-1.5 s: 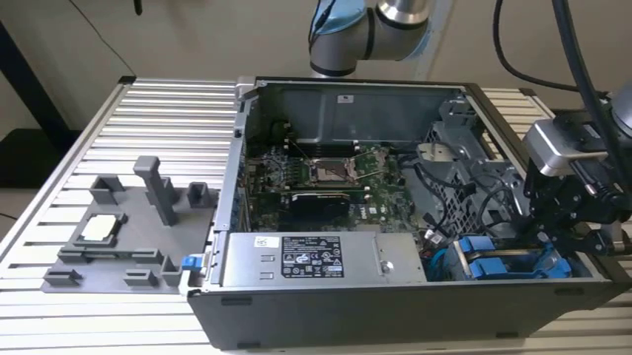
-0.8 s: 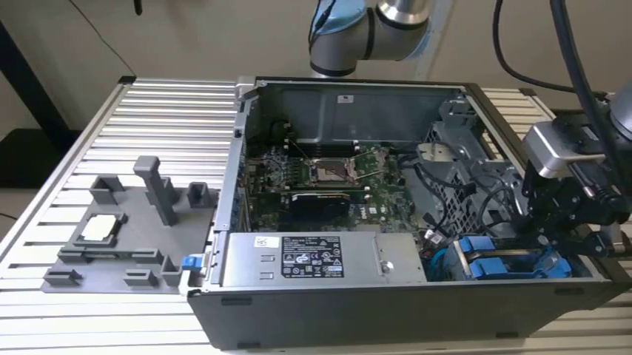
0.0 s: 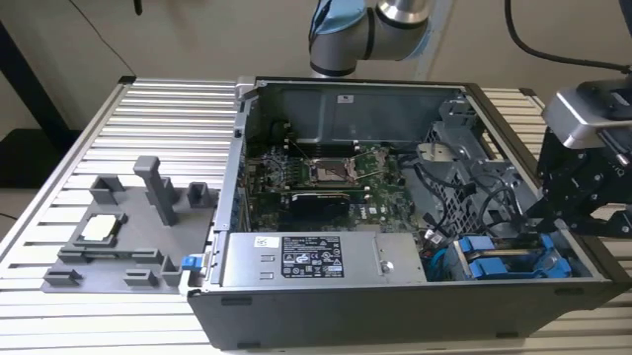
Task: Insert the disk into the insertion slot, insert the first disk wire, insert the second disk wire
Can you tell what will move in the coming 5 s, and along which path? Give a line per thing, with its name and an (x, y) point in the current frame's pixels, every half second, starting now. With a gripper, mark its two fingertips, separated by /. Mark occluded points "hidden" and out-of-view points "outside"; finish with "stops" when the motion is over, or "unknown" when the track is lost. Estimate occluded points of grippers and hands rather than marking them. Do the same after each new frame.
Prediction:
gripper: (536, 216)/(544, 229) (546, 204)/(555, 217) (546, 204)/(554, 217) (538, 193)/(546, 206) (529, 182)/(537, 193) (519, 176)/(527, 187) (504, 175)/(511, 186) (489, 173)/(495, 184) (484, 177)/(491, 188) (477, 176)/(484, 187) (476, 177)/(483, 187)

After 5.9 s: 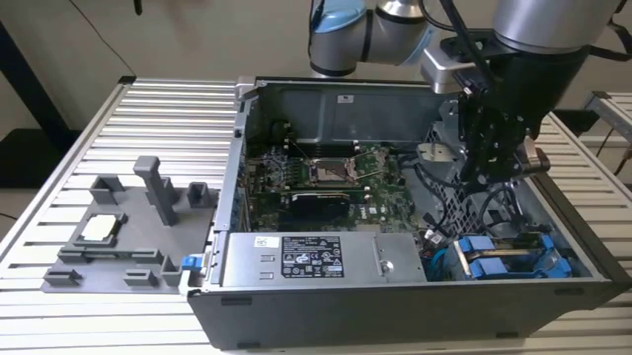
gripper: (469, 179)/(476, 189) (466, 181)/(473, 191) (462, 184)/(469, 194) (458, 184)/(465, 194) (458, 185)/(465, 194) (459, 187)/(466, 196) (458, 185)/(465, 194) (458, 184)/(465, 193) stops

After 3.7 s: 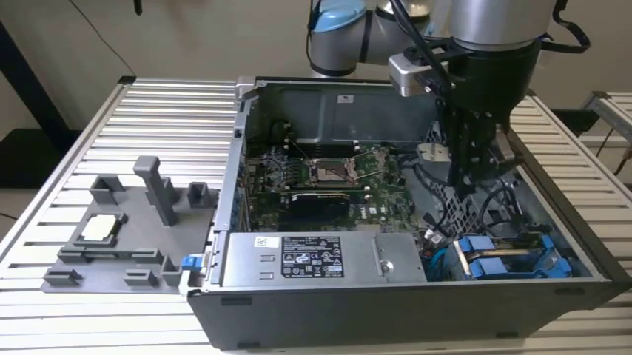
black disk cable: (434, 187) (434, 187) (434, 187) (434, 187) (434, 187) (434, 187) (436, 187) (437, 185) (444, 187) (451, 189) (457, 191)
gripper: (458, 183)/(465, 192) (457, 182)/(464, 191) (458, 180)/(465, 189) (458, 180)/(465, 189) (457, 181)/(464, 190) (456, 181)/(463, 190) (458, 183)/(461, 188) (457, 184)/(460, 187) (457, 184)/(459, 187) (461, 186)/(463, 189) (468, 193)/(471, 196)

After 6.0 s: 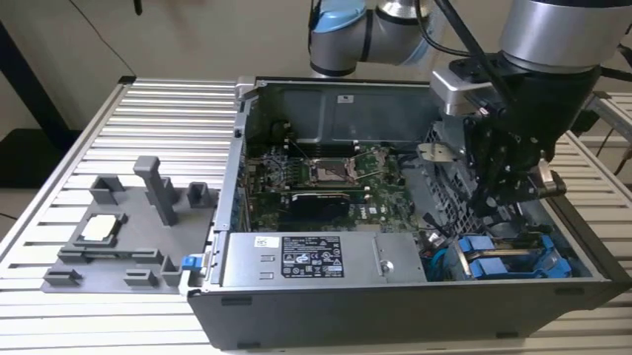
gripper: (482, 208)/(485, 212) (488, 214)/(491, 218) (495, 217)/(499, 221) (503, 219)/(506, 224) (509, 222)/(513, 226) (513, 224)/(516, 228) (509, 221)/(512, 225) (511, 222)/(514, 226) (511, 226)/(514, 231) stops

